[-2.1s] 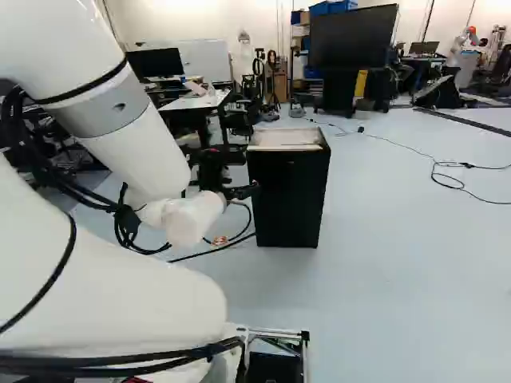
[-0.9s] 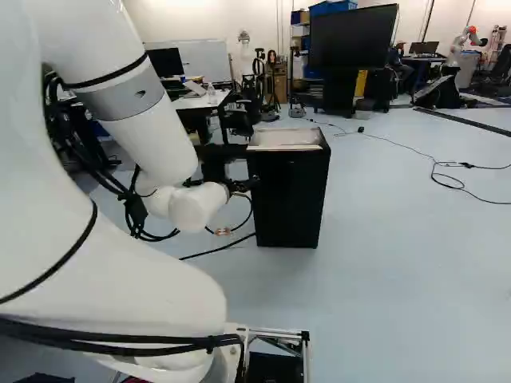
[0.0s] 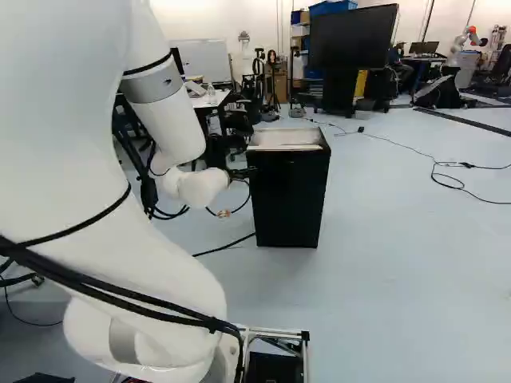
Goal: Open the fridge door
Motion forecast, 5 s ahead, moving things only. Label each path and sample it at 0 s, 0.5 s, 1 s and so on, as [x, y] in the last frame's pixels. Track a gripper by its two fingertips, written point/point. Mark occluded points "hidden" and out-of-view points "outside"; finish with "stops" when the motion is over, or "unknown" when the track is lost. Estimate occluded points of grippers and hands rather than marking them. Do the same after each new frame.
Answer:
robot's right gripper: [221, 169]/[252, 169] [218, 165]/[248, 166] [213, 162]/[243, 164] [208, 158]/[237, 160] [206, 158]/[234, 162] [205, 160]/[231, 165] [209, 160]/[233, 166] [217, 159]/[239, 167] [226, 159]/[246, 168] [232, 155]/[250, 167] [234, 154]/[253, 166]

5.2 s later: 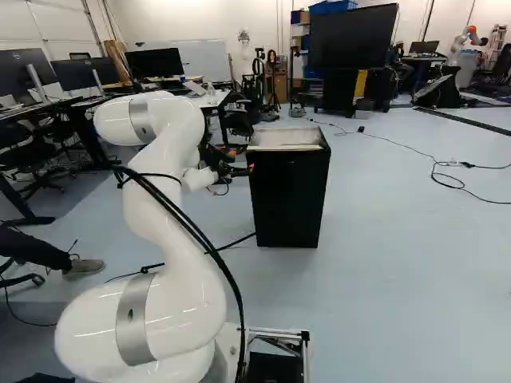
black mini fridge door: [287, 199] [287, 199] [287, 199] [287, 199] [287, 200] [288, 205] [290, 210] [292, 214] [296, 219] [301, 221] [302, 222]
robot's right gripper: [236, 154]/[254, 166] [241, 154]/[259, 166] [245, 154]/[263, 166] [248, 155]/[266, 167] [249, 156]/[266, 169] [251, 163]/[268, 177] [255, 172]/[271, 188] [259, 177]/[274, 196] [260, 183]/[275, 202] [262, 184]/[276, 204] [271, 184]/[283, 206]

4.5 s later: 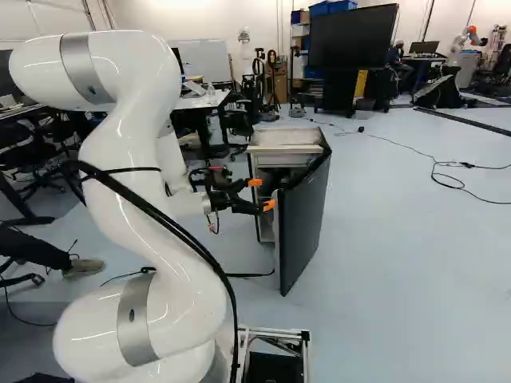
black mini fridge door: [301, 221] [302, 222] [302, 222] [306, 223] [312, 225] [322, 227] [331, 228] [337, 228] stops
robot's right gripper: [262, 184]/[276, 204] [271, 184]/[283, 206] [282, 185]/[291, 210] [293, 186]/[300, 212] [310, 191]/[313, 219] [326, 198]/[325, 228] [345, 203]/[339, 235] [365, 207]/[354, 241] [372, 208]/[360, 242] [357, 198]/[356, 230] [334, 187]/[346, 215]

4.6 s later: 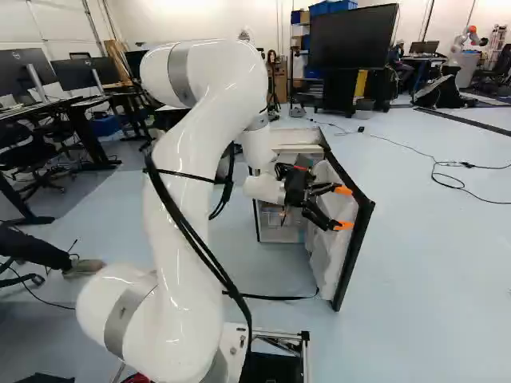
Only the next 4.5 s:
robot's right gripper: [352, 195]/[354, 227] [329, 185]/[343, 212] [304, 179]/[324, 199] [279, 175]/[303, 189] [276, 175]/[302, 188] [270, 173]/[297, 185] [259, 171]/[288, 181] [242, 172]/[274, 179] [229, 177]/[263, 181] [222, 181]/[257, 183]

